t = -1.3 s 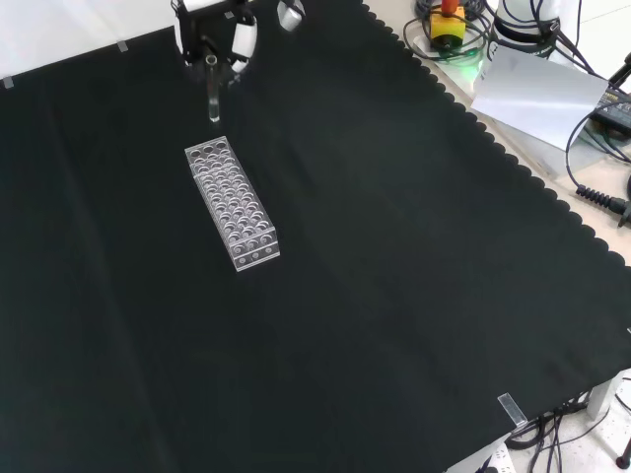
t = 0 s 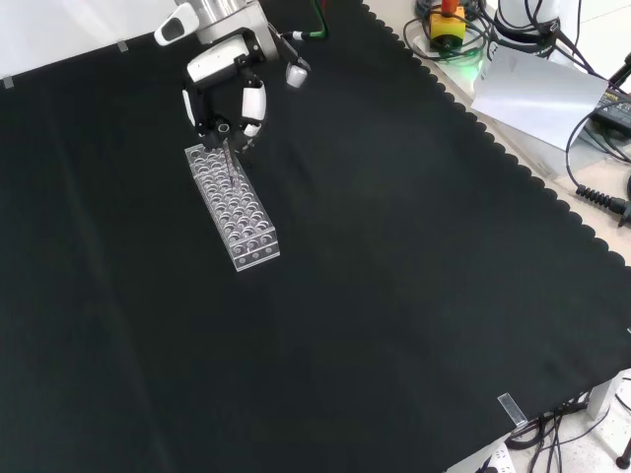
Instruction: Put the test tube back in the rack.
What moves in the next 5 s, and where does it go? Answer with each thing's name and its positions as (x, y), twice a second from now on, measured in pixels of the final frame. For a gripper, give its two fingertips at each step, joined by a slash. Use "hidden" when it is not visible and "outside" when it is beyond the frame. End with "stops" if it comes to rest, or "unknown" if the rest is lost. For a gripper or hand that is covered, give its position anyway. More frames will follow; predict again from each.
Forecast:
clear test tube: (230, 158) (223, 169) (219, 174) (224, 177) (230, 181) (234, 182) (236, 188) (235, 194) (239, 202) (242, 208) (244, 209)
robot gripper: (215, 144)/(236, 143) (208, 154)/(229, 153) (205, 159)/(225, 158) (209, 162)/(229, 161) (214, 166)/(235, 165) (218, 168)/(239, 166) (220, 174)/(241, 172) (219, 180)/(240, 178) (224, 189)/(245, 187) (229, 196)/(250, 193) (221, 195)/(249, 190)

